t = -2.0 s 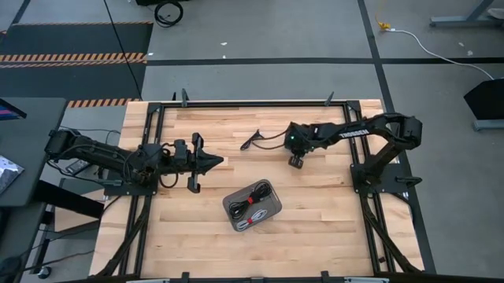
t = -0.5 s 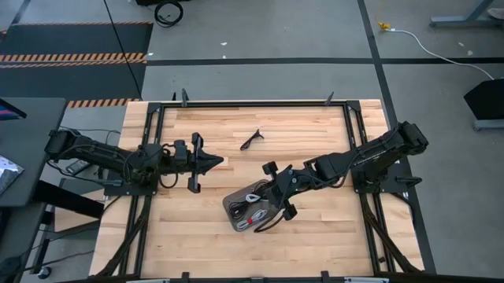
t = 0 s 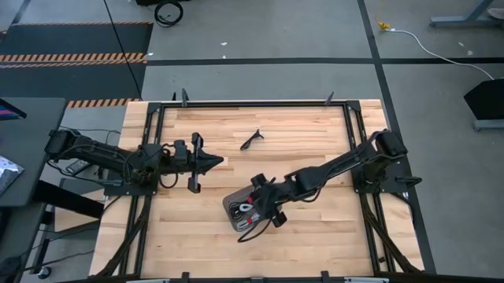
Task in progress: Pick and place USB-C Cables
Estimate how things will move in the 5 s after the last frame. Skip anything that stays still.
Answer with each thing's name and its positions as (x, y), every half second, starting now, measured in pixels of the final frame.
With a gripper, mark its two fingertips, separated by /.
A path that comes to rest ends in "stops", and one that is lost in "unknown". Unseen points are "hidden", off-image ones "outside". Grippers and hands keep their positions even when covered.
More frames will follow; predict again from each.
robot's left gripper: (223, 159)/(223, 159) (223, 159)/(223, 159) (223, 159)/(223, 159) (223, 159)/(223, 159) (223, 159)/(223, 159) (224, 158)/(224, 158) (224, 158)/(224, 159) (224, 158)/(224, 159) (224, 159)/(224, 159) (225, 153)/(225, 153) (228, 147)/(228, 148)
robot's right gripper: (254, 207)/(253, 206) (256, 210)/(256, 210) (257, 210)/(257, 209) (259, 211)/(257, 207) (258, 211)/(254, 202) (248, 196)/(246, 186) (253, 161)/(253, 152) (278, 152)/(278, 144) (286, 146)/(287, 138) (284, 152)/(286, 145) (284, 159)/(285, 151)

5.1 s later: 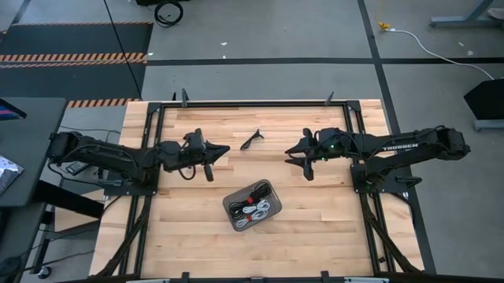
robot's left gripper: (230, 147)/(230, 148) (243, 140)/(245, 144) (240, 136)/(245, 142) (240, 131)/(245, 137) (241, 136)/(246, 142) (242, 139)/(247, 145) (243, 138)/(248, 143) (244, 137)/(249, 142) (243, 138)/(252, 146) stops
robot's right gripper: (285, 160)/(285, 153) (293, 161)/(293, 153) (301, 162)/(301, 154) (300, 163)/(300, 155) (299, 162)/(298, 154) (295, 163)/(295, 154) (296, 168)/(295, 160) stops

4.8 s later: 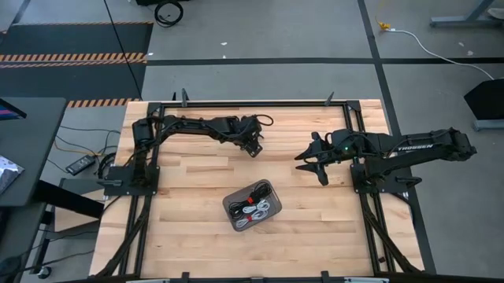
small black bundled cable: (252, 140) (252, 140) hidden hidden hidden hidden (261, 152) (261, 175) (262, 192) (262, 205) (263, 210)
robot's left gripper: (246, 136)/(254, 145) (247, 139)/(255, 148) (244, 139)/(253, 148) (250, 138)/(255, 144) (252, 141)/(253, 142) (253, 144)/(254, 145) (255, 151)/(257, 153) (257, 172)/(258, 175) (255, 196)/(256, 198) (260, 209)/(261, 211) (256, 206)/(258, 210)

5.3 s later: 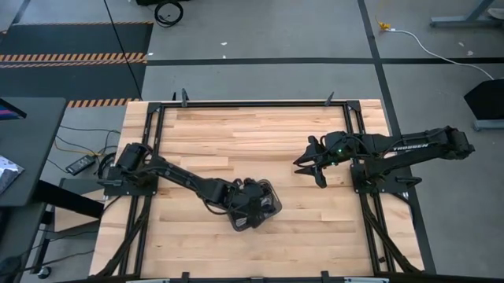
robot's left gripper: (257, 201)/(261, 207) (268, 195)/(272, 203) (281, 173)/(282, 183) (291, 155)/(291, 165) (282, 158)/(283, 167) (269, 151)/(270, 161) (261, 148)/(261, 157) (252, 150)/(253, 159) (248, 150)/(249, 159) (233, 145)/(233, 154) (218, 146)/(219, 154)
robot's right gripper: (294, 172)/(293, 164) (294, 172)/(293, 164) (294, 163)/(294, 155) (303, 169)/(301, 160) (295, 171)/(295, 162) (290, 172)/(289, 163) (285, 170)/(285, 161) (278, 168)/(278, 159) (294, 165)/(294, 156) (304, 162)/(304, 153) (315, 161)/(315, 152)

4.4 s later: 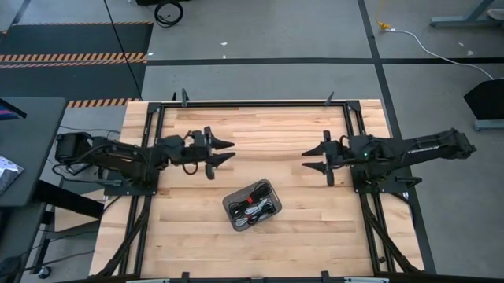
small white coiled cable: (257, 207) (257, 207) (257, 207) (257, 207) (257, 207) (257, 207) (257, 207) (257, 206) (254, 203) (252, 195) (254, 188)
small black bundled cable: (262, 212) (262, 212) (262, 212) (262, 212) (262, 212) (262, 212) (262, 212) (261, 212) (258, 209) (254, 201) (255, 193)
gray plastic container: (252, 205) (252, 205) (252, 205) (252, 205) (252, 205) (252, 205) (252, 205) (252, 204) (249, 199) (248, 190) (250, 182)
black cable with red tie: (250, 200) (250, 200) (250, 200) (250, 200) (250, 200) (250, 200) (250, 200) (249, 200) (248, 195) (248, 186) (250, 178)
white cable with red tie: (252, 219) (252, 219) (252, 219) (252, 219) (252, 219) (252, 219) (252, 219) (251, 218) (247, 212) (244, 201) (245, 192)
robot's left gripper: (235, 145)/(235, 153) (222, 145)/(222, 154) (213, 150)/(214, 158) (218, 162)/(217, 171) (224, 188)/(225, 197) (233, 189)/(236, 198) (237, 185)/(240, 193) (239, 188)/(241, 196) (239, 179)/(241, 187) (248, 165)/(250, 173) (250, 161)/(253, 168)
robot's right gripper: (302, 164)/(302, 155) (313, 162)/(312, 153) (320, 159)/(320, 151) (316, 167)/(315, 159) (297, 173)/(298, 165) (288, 183)/(287, 175) (296, 183)/(296, 174) stops

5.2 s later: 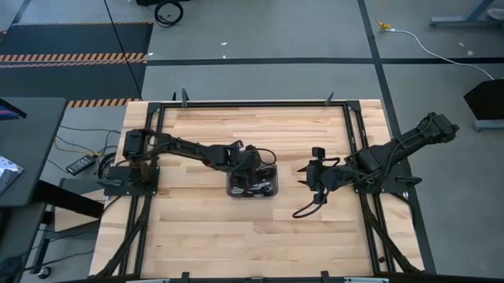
small white coiled cable: (257, 186) (262, 180) (262, 177) stops
small black bundled cable: (257, 191) (265, 185) (265, 182) stops
gray plastic container: (252, 180) (257, 176) (258, 173) (257, 170) stops
black cable with red tie: (253, 176) (256, 172) (257, 168) (257, 166) stops
white cable with red tie: (248, 190) (255, 188) (255, 184) (255, 181) stops
robot's left gripper: (251, 161)/(254, 167) (255, 163)/(255, 164) (256, 159)/(256, 159) (257, 158)/(257, 158) (259, 156)/(259, 156) (258, 154)/(258, 155) (258, 155)/(258, 155) (261, 154)/(261, 154) stops

